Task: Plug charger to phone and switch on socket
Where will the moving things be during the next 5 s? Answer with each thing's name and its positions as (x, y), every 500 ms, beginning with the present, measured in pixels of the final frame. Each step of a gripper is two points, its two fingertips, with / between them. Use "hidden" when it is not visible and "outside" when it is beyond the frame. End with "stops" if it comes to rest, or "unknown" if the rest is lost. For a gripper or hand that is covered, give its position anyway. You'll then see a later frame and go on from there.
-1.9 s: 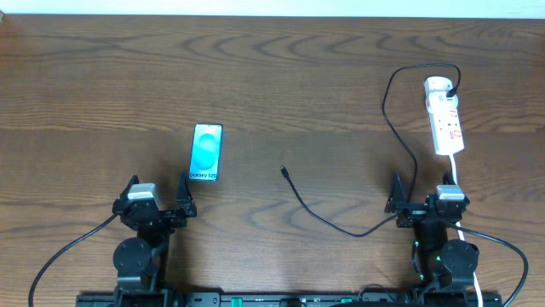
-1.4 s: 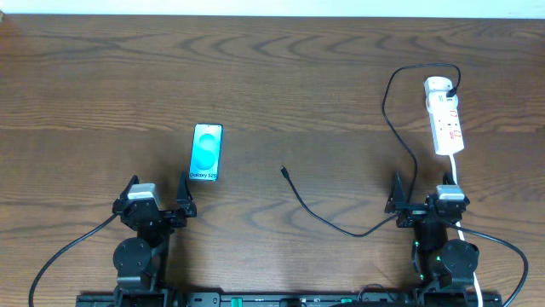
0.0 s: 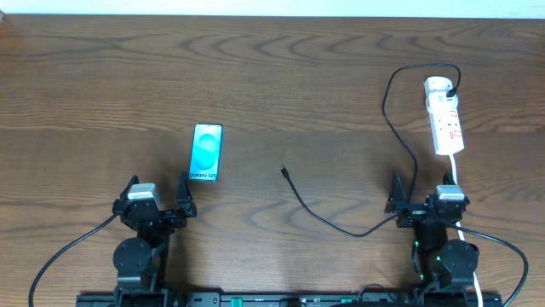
robot's left gripper: (139, 177)/(183, 174) (139, 174)/(183, 172) (128, 133)/(178, 132) (142, 117)/(188, 112) (153, 132)/(195, 125) (158, 118)/(199, 111) (181, 119)/(221, 116) (181, 127)/(220, 124) (185, 146)/(222, 144) (190, 153)/(226, 153) (195, 149)/(231, 151)

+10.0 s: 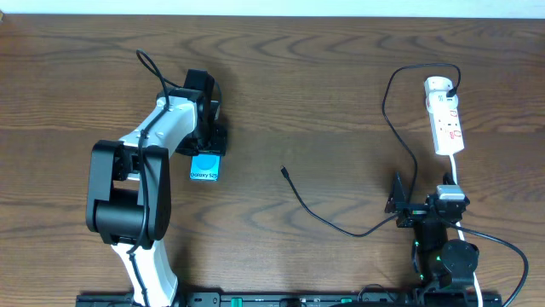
blue-screen Galaxy phone: (206, 152) (206, 152) (206, 152) (206, 152) (206, 152) (207, 153) (205, 136) (212, 127) (221, 130) (222, 135) (226, 133)
robot's left gripper: (196, 150)/(220, 152) (195, 150)/(220, 152) (195, 150)/(220, 152) (195, 150)/(220, 152) (196, 150)/(221, 152) (197, 153)/(222, 155) (192, 135)/(219, 135) (196, 126)/(223, 119) (209, 135)/(232, 117) (216, 142)/(235, 121) (219, 144)/(236, 119)
robot's right gripper: (396, 174)/(443, 174) (396, 174)/(443, 174) (396, 174)/(443, 174) (396, 174)/(443, 174) (396, 174)/(443, 174) (396, 174)/(443, 174) (396, 174)/(443, 174) (396, 174)/(443, 174) (396, 174)/(443, 174) (395, 174)/(441, 174) (380, 176)/(420, 174)

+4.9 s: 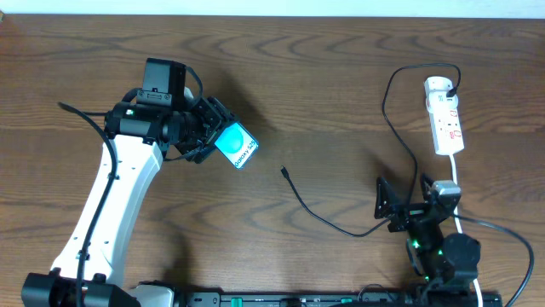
blue-screen Galaxy phone: (223, 134) (236, 130) (242, 127) (245, 126) (244, 125) (238, 121) (216, 130) (196, 141) (195, 142) (196, 140) (208, 143)
robot's left gripper: (217, 143)/(235, 120) (234, 140)/(240, 109) (245, 139)/(246, 104) (245, 139)/(245, 104) (243, 139)/(243, 103) (236, 132)/(239, 99) (201, 147)/(212, 119) (188, 154)/(200, 126) (188, 155)/(199, 126) (190, 155)/(197, 125) (207, 159)/(211, 129)
robot's right gripper: (380, 178)/(420, 175) (374, 164)/(412, 165) (370, 165)/(408, 166) (370, 165)/(408, 167) (370, 167)/(408, 169) (370, 167)/(408, 169) (375, 143)/(415, 142) (352, 113)/(374, 89) (321, 88)/(333, 87) (278, 100)/(298, 105) (262, 107)/(286, 111)

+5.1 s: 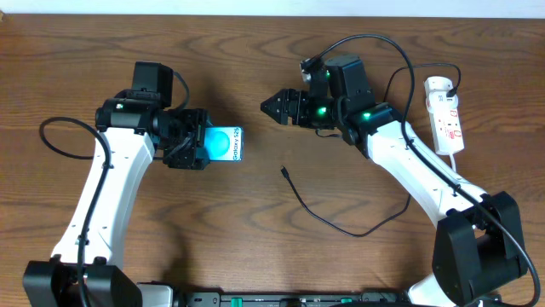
blue-screen Galaxy phone: (211, 143) (214, 142) (217, 142) (219, 142) (219, 142) (219, 142) (219, 143) (220, 144) (220, 144) (223, 149) (226, 154)
robot's left gripper: (208, 159)/(211, 129) (211, 158)/(214, 127) (216, 158)/(216, 127) (218, 158)/(217, 127) (221, 158)/(220, 127) (221, 158)/(220, 128) (219, 160)/(219, 129) (220, 161)/(220, 130) (220, 161)/(220, 130) (220, 161)/(220, 130) (217, 142)/(217, 141)
robot's right gripper: (262, 106)/(286, 111) (247, 107)/(265, 110) (234, 121)/(250, 121) (222, 132)/(238, 131) (225, 134)/(238, 134) (224, 137)/(235, 136) (226, 139)/(235, 139) (225, 143)/(232, 143) (227, 143)/(232, 143) (228, 143)/(231, 143) (228, 151)/(228, 151)

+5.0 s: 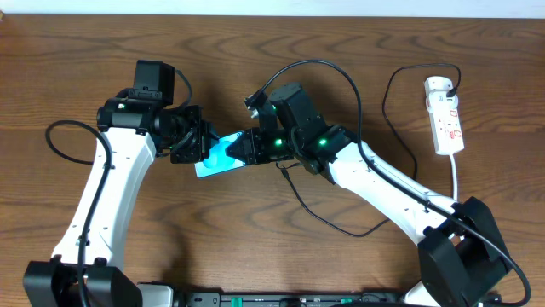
blue-screen Galaxy phone: (226, 154) (233, 145) (269, 113) (267, 78) (249, 73) (245, 68) (241, 63) (236, 58) (224, 67) (218, 67) (216, 58)
robot's left gripper: (217, 142)/(217, 141) (217, 145)/(220, 120) (199, 124)/(206, 85) (198, 108)/(205, 73) (199, 94)/(205, 60) (196, 83)/(204, 53) (197, 84)/(207, 56) (203, 88)/(216, 59) (207, 82)/(219, 55) (211, 72)/(218, 57) (210, 61)/(212, 56)
robot's right gripper: (228, 151)/(228, 151) (238, 141)/(238, 141) (275, 109)/(275, 109) (278, 75)/(278, 75) (264, 74)/(264, 74) (261, 72)/(261, 72) (252, 66)/(252, 66) (249, 63)/(249, 63) (236, 69)/(236, 69) (231, 69)/(231, 69) (230, 62)/(230, 62)

